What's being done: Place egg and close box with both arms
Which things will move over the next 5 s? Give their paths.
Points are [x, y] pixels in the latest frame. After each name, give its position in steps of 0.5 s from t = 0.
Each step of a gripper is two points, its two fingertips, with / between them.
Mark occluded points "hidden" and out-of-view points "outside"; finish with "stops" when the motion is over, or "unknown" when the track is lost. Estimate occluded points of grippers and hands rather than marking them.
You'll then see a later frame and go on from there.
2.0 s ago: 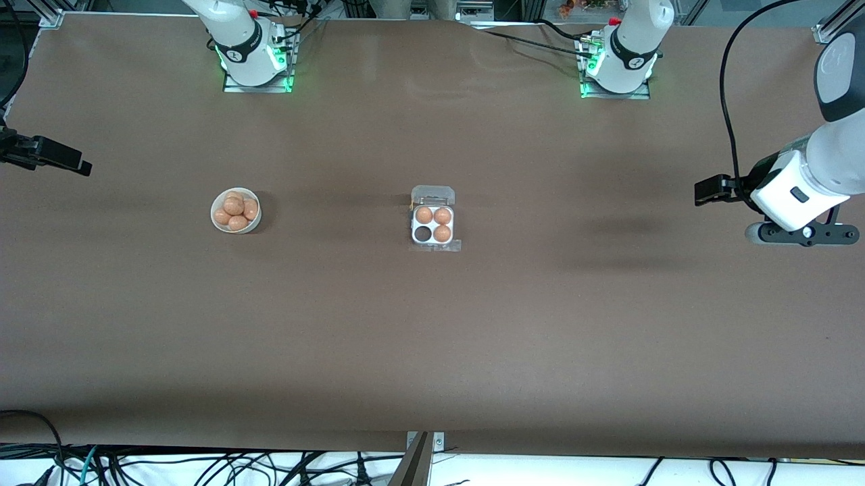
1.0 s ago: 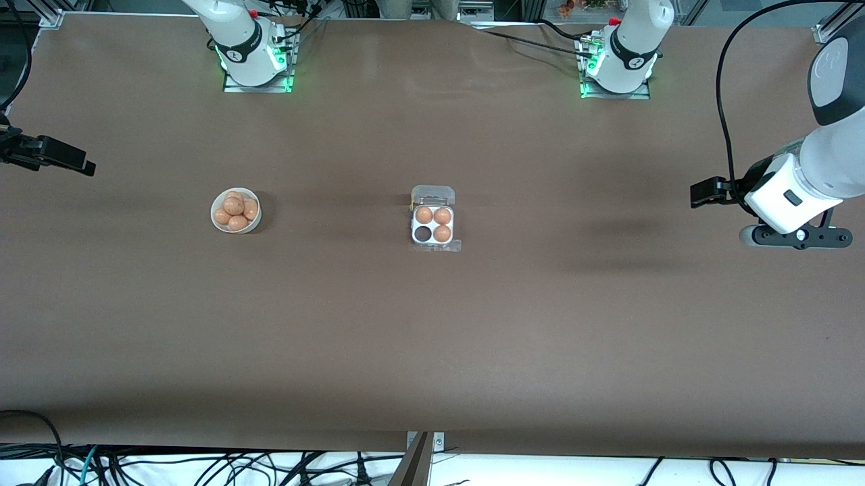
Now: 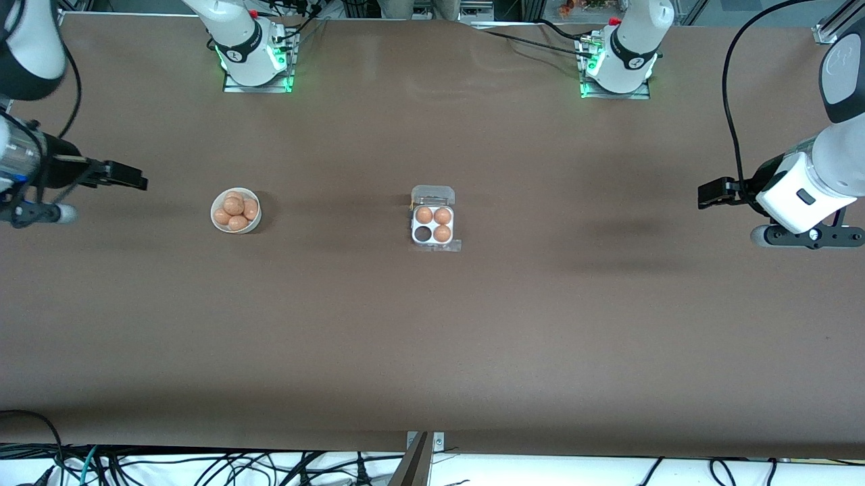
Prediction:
brown egg: [234, 205] [234, 205] [234, 205] [234, 205] [234, 205] [234, 205] [234, 205] [233, 206] [229, 206] [218, 204] [199, 201]
robot's left gripper: [703, 203]/[755, 204] [705, 203]/[758, 204] [709, 203]/[762, 203] [713, 203]/[766, 203] [719, 204]/[772, 203] stops
robot's right gripper: [98, 183]/[144, 185] [150, 203]/[191, 203] [186, 210]/[223, 210] [198, 208]/[234, 209] [210, 207]/[245, 207] [214, 209]/[248, 209] [217, 208]/[248, 207] [222, 209]/[239, 208] [220, 210]/[237, 208] [216, 205]/[234, 204] [180, 197]/[201, 197]

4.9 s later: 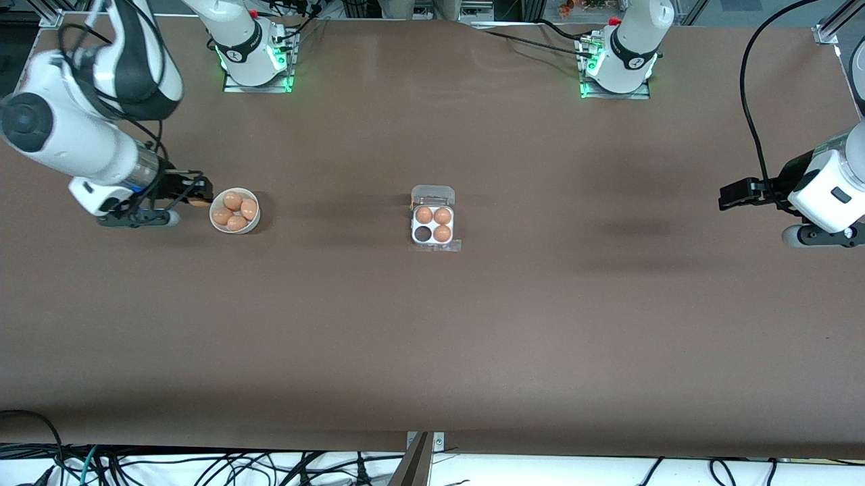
brown egg: [199, 201] hidden hidden hidden hidden hidden hidden hidden hidden [423, 234] [423, 234]
robot's left gripper: [723, 204]/[776, 203] [723, 204]/[776, 203] [723, 204]/[777, 203] [725, 204]/[778, 203] [725, 204]/[779, 203] [725, 204]/[779, 203] [725, 205]/[779, 203] [725, 204]/[778, 203] [685, 200]/[737, 202] [591, 183]/[628, 181] [529, 158]/[534, 157]
robot's right gripper: [190, 199]/[210, 199] [184, 204]/[206, 206] [288, 241]/[309, 244] [358, 252]/[378, 256] [389, 246]/[408, 250] [408, 237]/[426, 241] [417, 233]/[434, 237] [415, 232]/[433, 236] [404, 230]/[439, 239] [355, 231]/[393, 239] [254, 224]/[297, 229]

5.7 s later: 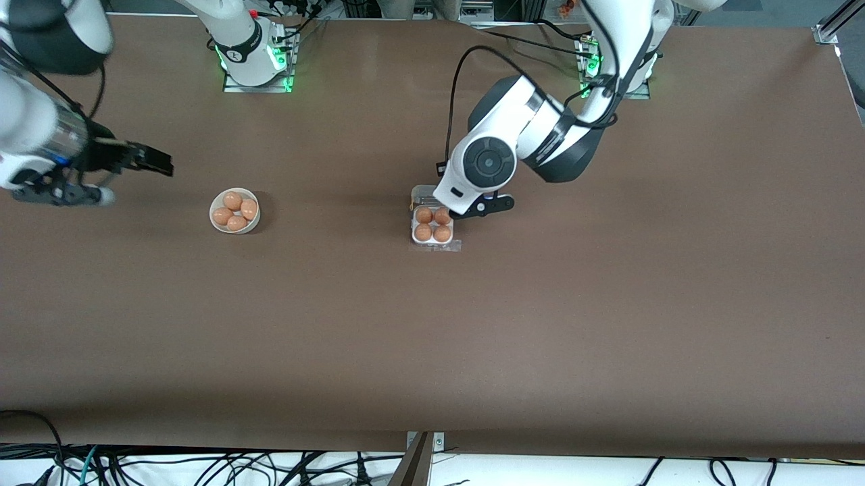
robot's left gripper: [464, 164]/[466, 164] [451, 171]/[452, 171] [442, 184]/[444, 184] [443, 211]/[455, 208] [500, 260]/[541, 246] [572, 280]/[615, 264] [652, 276]/[702, 268] [721, 240]/[776, 239] [736, 190]/[793, 188] [724, 181]/[780, 181] [730, 179]/[785, 177]
robot's right gripper: [121, 168]/[168, 170] [94, 144]/[143, 145] [87, 139]/[137, 140] stops

